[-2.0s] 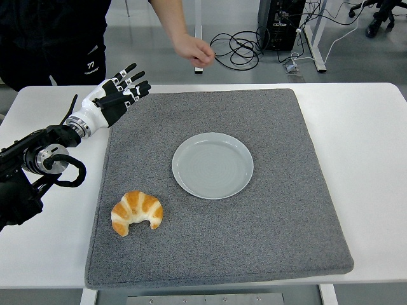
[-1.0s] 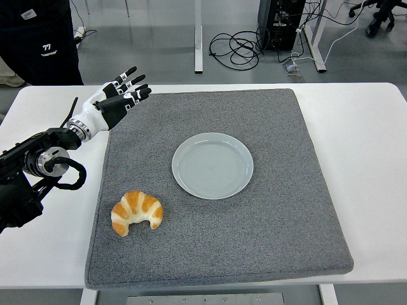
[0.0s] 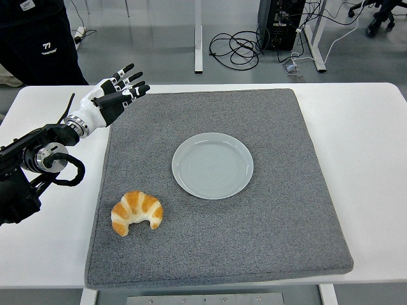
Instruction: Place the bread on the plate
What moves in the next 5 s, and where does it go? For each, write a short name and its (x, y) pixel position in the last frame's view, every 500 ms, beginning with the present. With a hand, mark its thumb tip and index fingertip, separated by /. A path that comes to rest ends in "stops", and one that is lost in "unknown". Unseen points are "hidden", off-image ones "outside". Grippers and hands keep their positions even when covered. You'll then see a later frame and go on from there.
white and black robot hand: (149, 87)/(134, 64) (157, 87)/(141, 55) (173, 105)/(170, 54) (161, 124)/(175, 61) (143, 163)/(170, 102) (125, 200)/(157, 145) (127, 214)/(159, 160) (130, 220)/(161, 168) (132, 229)/(162, 178) (131, 234)/(163, 190) (134, 222)/(159, 192)

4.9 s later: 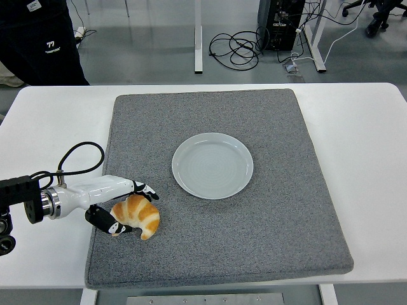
croissant: (135, 215) (140, 180) (115, 154) (134, 107) (180, 77) (210, 115) (221, 141) (223, 154) (217, 156) stops
white and black robot hand: (133, 229)/(158, 198) (139, 193)/(160, 169) (115, 167)/(134, 142) (134, 119)/(151, 94) (179, 90)/(194, 65) (209, 126)/(228, 105) (220, 151)/(238, 131) (221, 163)/(238, 143) (216, 168)/(237, 138) (212, 172)/(235, 130) (206, 159)/(227, 108)

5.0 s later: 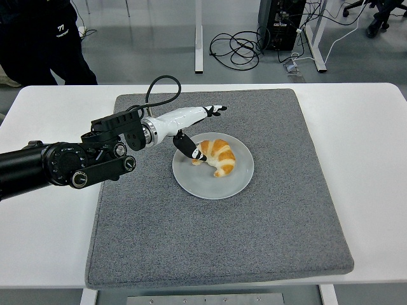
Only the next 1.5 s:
white and black robot hand: (206, 159)/(227, 108) (206, 116)/(206, 67) (187, 77)/(174, 37) (163, 64)/(146, 33)

